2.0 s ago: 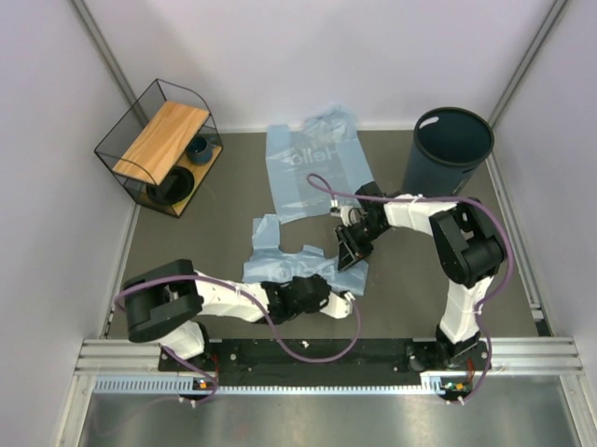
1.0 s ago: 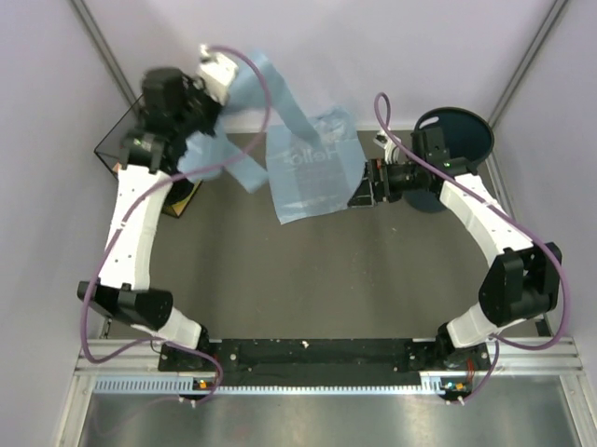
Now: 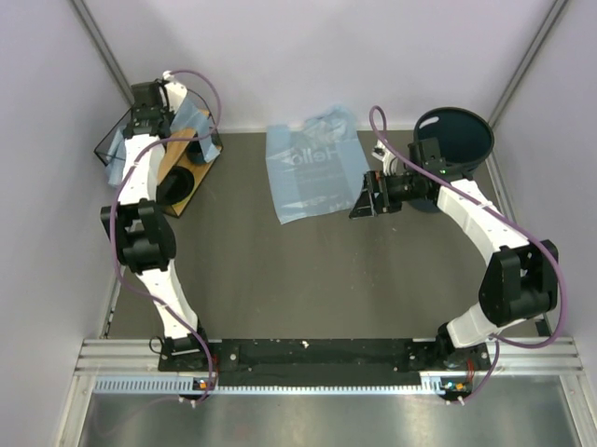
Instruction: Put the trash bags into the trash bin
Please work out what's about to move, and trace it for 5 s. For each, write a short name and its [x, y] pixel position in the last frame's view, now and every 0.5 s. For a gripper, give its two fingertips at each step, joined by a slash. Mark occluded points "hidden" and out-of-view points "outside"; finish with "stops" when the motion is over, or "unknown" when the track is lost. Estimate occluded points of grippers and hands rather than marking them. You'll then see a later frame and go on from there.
light blue plastic trash bag: [318, 168] [318, 168] [318, 168] [318, 168] [316, 177] [313, 213] [309, 255] [309, 256] [309, 255] [310, 249] [319, 236]
robot's left gripper: [148, 128]/[148, 128] [135, 128]/[146, 132] [139, 110]/[169, 119] [179, 121]/[206, 131] [194, 157]/[218, 165] [203, 172]/[224, 178] [232, 205]/[247, 209] [249, 212]/[264, 217] [254, 219]/[268, 225] [251, 218]/[267, 224] [244, 200]/[263, 208]
robot's right gripper: [350, 216]/[366, 213] [349, 217]/[365, 214] [350, 219]/[367, 213] [331, 207]/[351, 191] [326, 209]/[342, 196] [329, 252]/[329, 252] [325, 242]/[338, 230] [339, 209]/[358, 199] [345, 189]/[365, 180] [357, 191]/[357, 191] [343, 165]/[343, 165]

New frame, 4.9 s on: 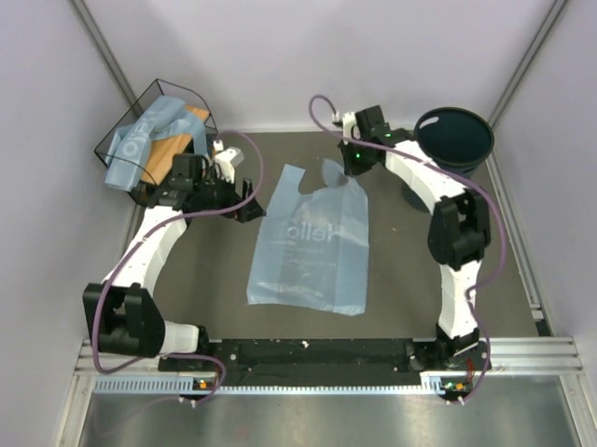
light blue plastic trash bag: [312, 244] [339, 225] [344, 236] [341, 245] [336, 252] [332, 259] [333, 258] [333, 258] [339, 258] [350, 265] [359, 276]
robot's left gripper: [246, 205]/[264, 212] [247, 164]/[267, 181] [294, 192]/[303, 222] [325, 216]/[326, 248] [323, 220]/[323, 220] [325, 194]/[325, 194] [331, 199]/[331, 199] [326, 201]/[326, 201] [290, 186]/[303, 205] [327, 246]/[332, 267] [355, 254]/[361, 271]
robot's right gripper: [346, 174]/[346, 174] [329, 158]/[329, 158] [334, 206]/[334, 206] [339, 237]/[339, 237] [352, 247]/[352, 247] [343, 250]/[352, 216] [319, 222]/[337, 207] [318, 208]/[322, 206] [349, 213]/[349, 213] [366, 251]/[366, 251] [378, 262]/[378, 262]

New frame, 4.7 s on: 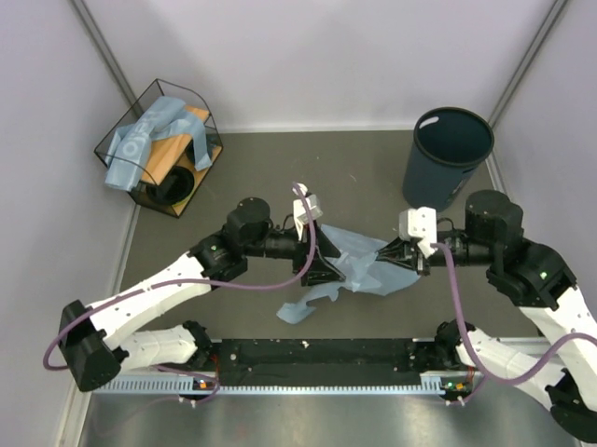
light blue plastic trash bag: [352, 270] [360, 276] [360, 273] [344, 250] [336, 248] [345, 251] [356, 253] [341, 265] [345, 265] [352, 267] [354, 266]
robot's left gripper: [341, 255]/[345, 276] [363, 259]/[368, 277] [373, 266]/[377, 275] [333, 233]/[341, 245] [345, 219]/[355, 236] [357, 213]/[364, 226] [342, 230]/[351, 247] [344, 232]/[351, 252] [343, 232]/[349, 255] [344, 236]/[348, 260] [354, 248]/[357, 263]
robot's right gripper: [370, 255]/[370, 255] [377, 261]/[377, 261] [377, 252]/[377, 252] [379, 241]/[379, 241] [376, 235]/[376, 235] [375, 232]/[375, 232] [375, 227]/[375, 227] stops

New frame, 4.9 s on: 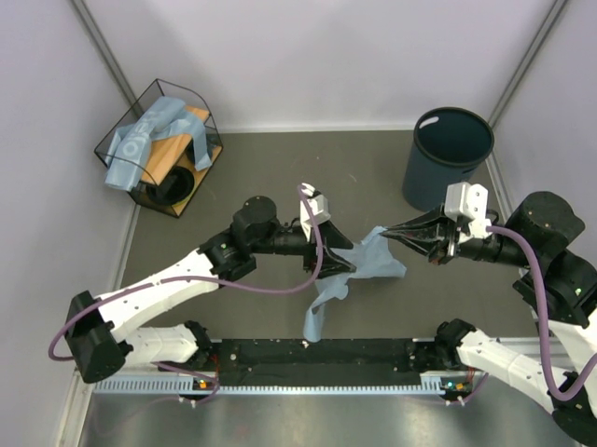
light blue plastic trash bag: [354, 267] [353, 263] [353, 258] [353, 249] [338, 248] [328, 253] [325, 257] [327, 252] [323, 237] [319, 227] [329, 233]
robot's left gripper: [353, 247]/[356, 266] [355, 251]/[356, 257] [350, 255]/[351, 257] [329, 258]/[329, 258] [320, 268]/[320, 268] [295, 227]/[301, 244] [324, 235]/[326, 254] [334, 251]/[334, 253] [319, 224]/[319, 224] [312, 206]/[312, 206] [320, 213]/[320, 213]
robot's right gripper: [379, 228]/[379, 228] [379, 229]/[379, 229] [381, 222]/[381, 222] [385, 212]/[385, 212] [363, 189]/[363, 189] [351, 204]/[351, 204] [348, 209]/[348, 209] [347, 211]/[347, 211] [308, 130]/[309, 129] [356, 176]/[372, 164] [321, 216]/[332, 211]

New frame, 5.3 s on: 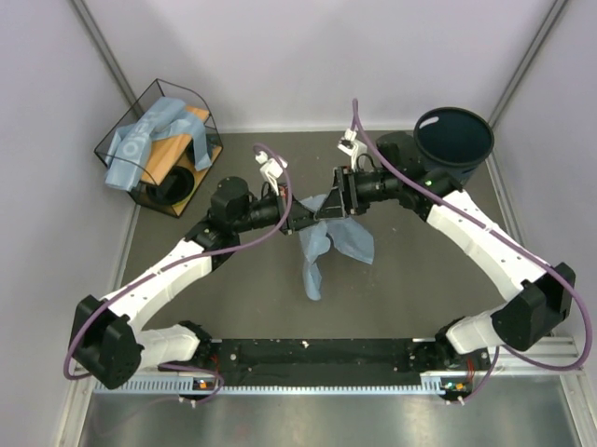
light blue plastic trash bag: [331, 237] [317, 224] [316, 212] [326, 218] [336, 224] [340, 220] [351, 217] [359, 217] [353, 213] [323, 193] [322, 198]
robot's left gripper: [324, 218]/[324, 218] [302, 214]/[302, 214] [260, 203]/[260, 203] [273, 211]/[282, 219] [304, 227]/[311, 259] [286, 241]/[301, 251] [320, 224]/[329, 224] [326, 226]/[334, 221] [324, 227]/[324, 227] [282, 222]/[282, 222] [262, 218]/[262, 218]
robot's right gripper: [315, 217]/[323, 214] [337, 206]/[337, 206] [383, 181]/[383, 181] [367, 181]/[367, 181] [348, 184]/[348, 184] [352, 174]/[352, 174] [351, 174]/[351, 174] [351, 170]/[351, 170] [356, 169]/[356, 169] [380, 141]/[380, 141] [393, 140]/[393, 140]

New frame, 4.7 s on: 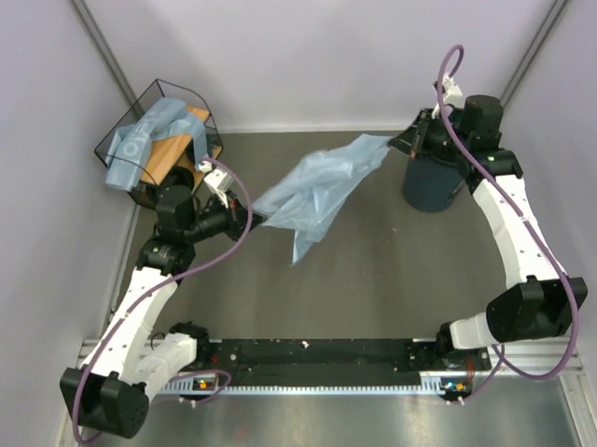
light blue plastic trash bag: [319, 191] [325, 205] [326, 214] [326, 224] [327, 235] [326, 242] [320, 244] [308, 232] [293, 236] [293, 238] [302, 235]
robot's left gripper: [267, 217]/[267, 217] [286, 231]/[286, 231] [291, 280]/[291, 280] [279, 259]/[283, 282] [276, 226]/[290, 258] [306, 237]/[313, 256] [307, 245]/[312, 258] [310, 245]/[310, 245] [288, 244]/[288, 244] [291, 240]/[291, 240] [284, 242]/[284, 242]
robot's right gripper: [389, 142]/[389, 142] [367, 145]/[367, 145] [358, 122]/[358, 122] [342, 137]/[342, 137] [324, 165]/[324, 165] [314, 172]/[314, 172] [308, 173]/[308, 173] [264, 149]/[265, 149] [335, 201]/[342, 193] [297, 247]/[313, 242] [328, 232]/[334, 229]

